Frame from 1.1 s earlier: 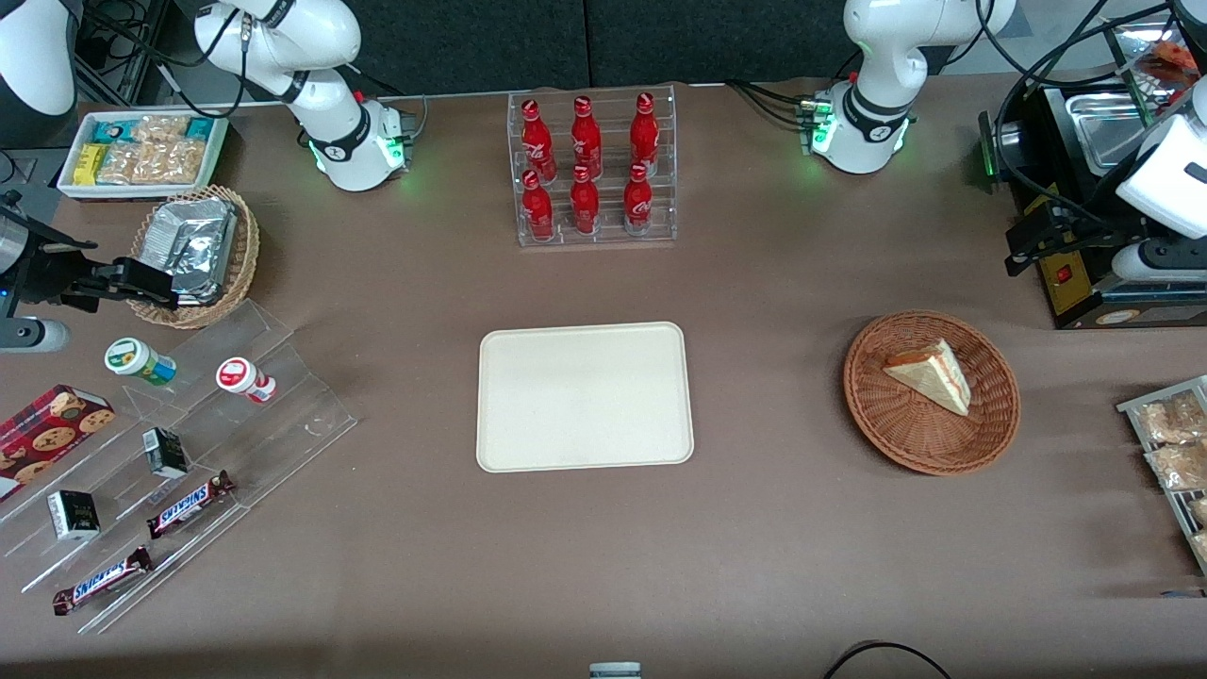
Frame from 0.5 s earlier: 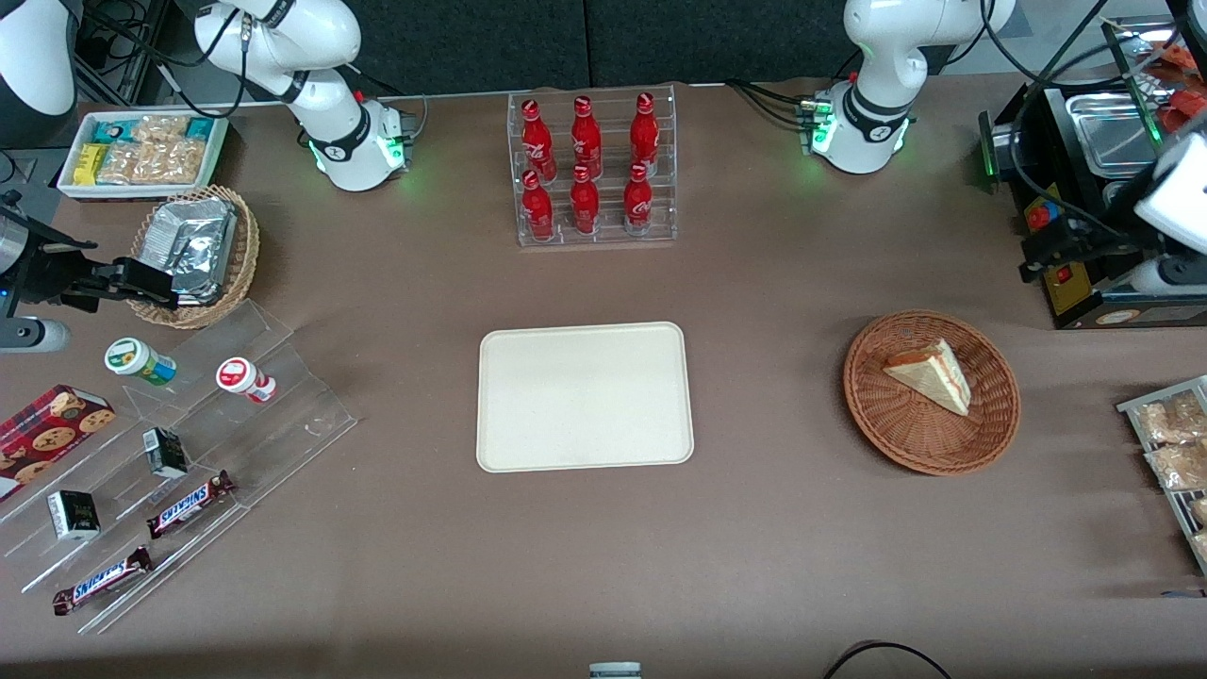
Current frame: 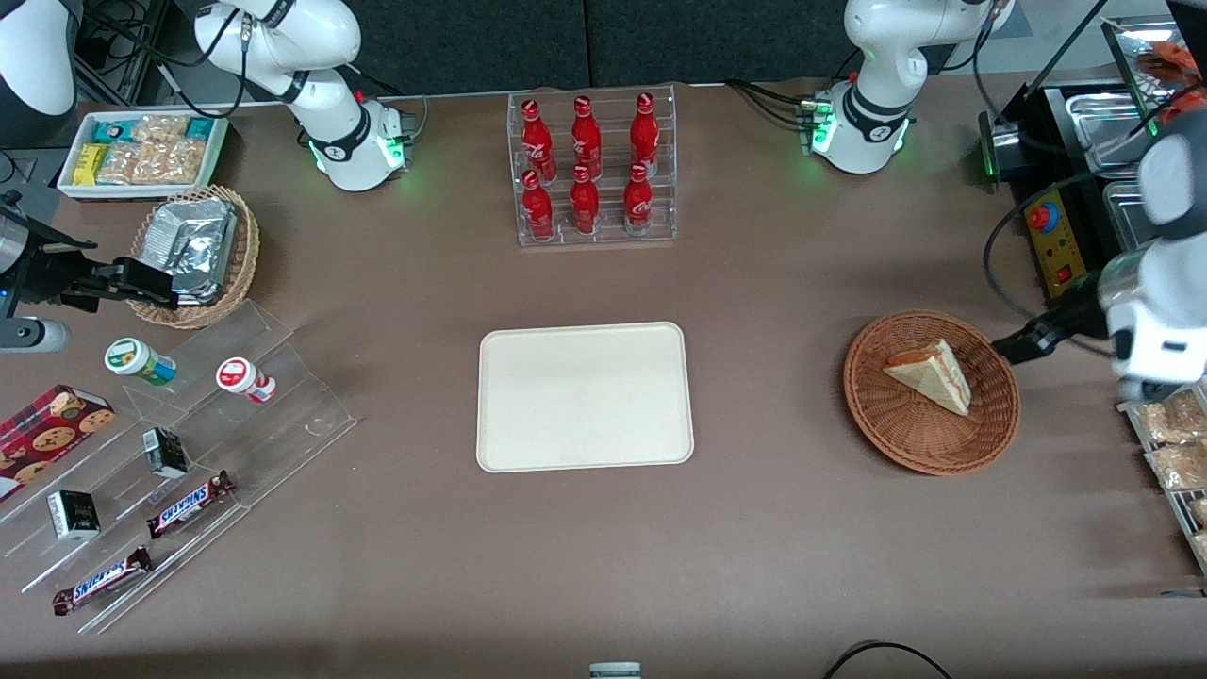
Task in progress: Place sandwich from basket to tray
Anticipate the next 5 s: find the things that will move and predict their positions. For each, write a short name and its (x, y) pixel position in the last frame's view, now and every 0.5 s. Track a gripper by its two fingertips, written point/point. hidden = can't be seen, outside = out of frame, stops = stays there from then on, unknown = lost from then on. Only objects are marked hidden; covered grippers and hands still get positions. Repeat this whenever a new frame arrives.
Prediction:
triangular sandwich: (932, 375) (932, 375) (932, 375) (932, 375) (933, 374) (888, 373) (822, 373) (719, 370) (643, 382) (596, 402) (590, 394)
gripper: (1000, 346)/(1049, 308) (951, 376)/(985, 334) (936, 371)/(963, 331) (925, 386)/(949, 345) (923, 381)/(934, 364) (908, 375)/(918, 365) (811, 359)/(821, 353) (704, 342)/(714, 339) (624, 366)/(633, 365) (588, 389)/(597, 389) (581, 383)/(603, 382)

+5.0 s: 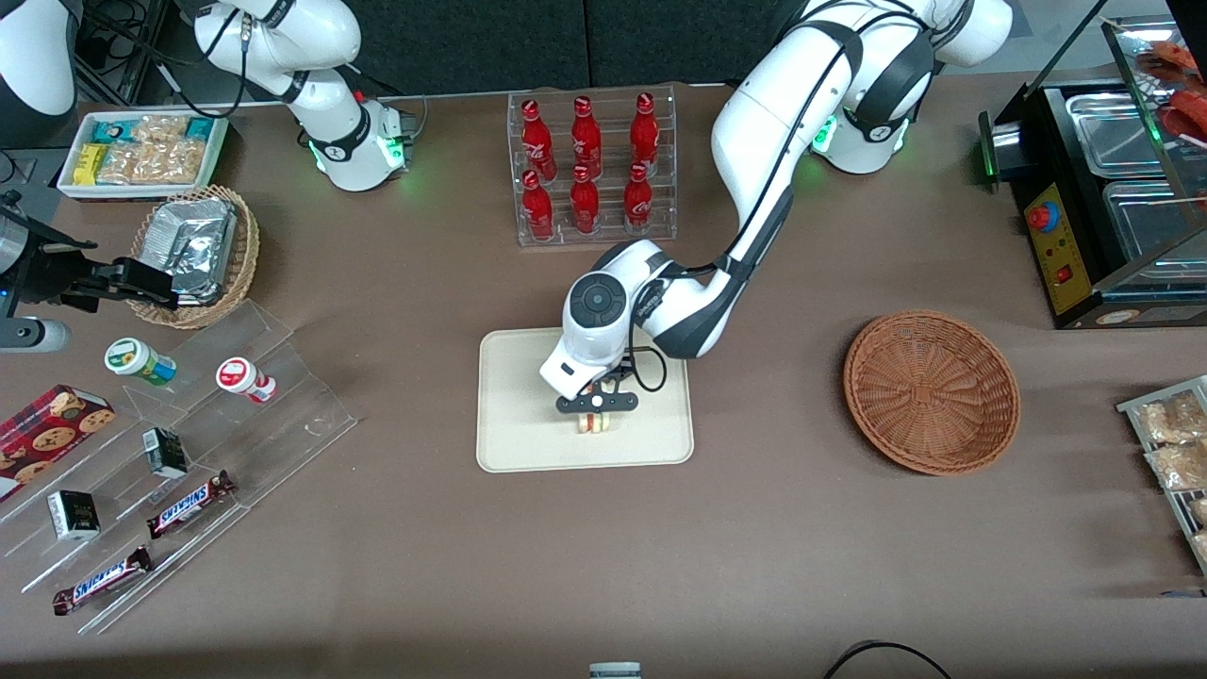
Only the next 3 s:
gripper: (582, 383)/(602, 382) (568, 379)/(619, 375) (643, 369)/(701, 357) (792, 355)/(853, 350) (941, 324)/(1005, 323) (1008, 282)/(1081, 280) (1024, 264)/(1103, 263)

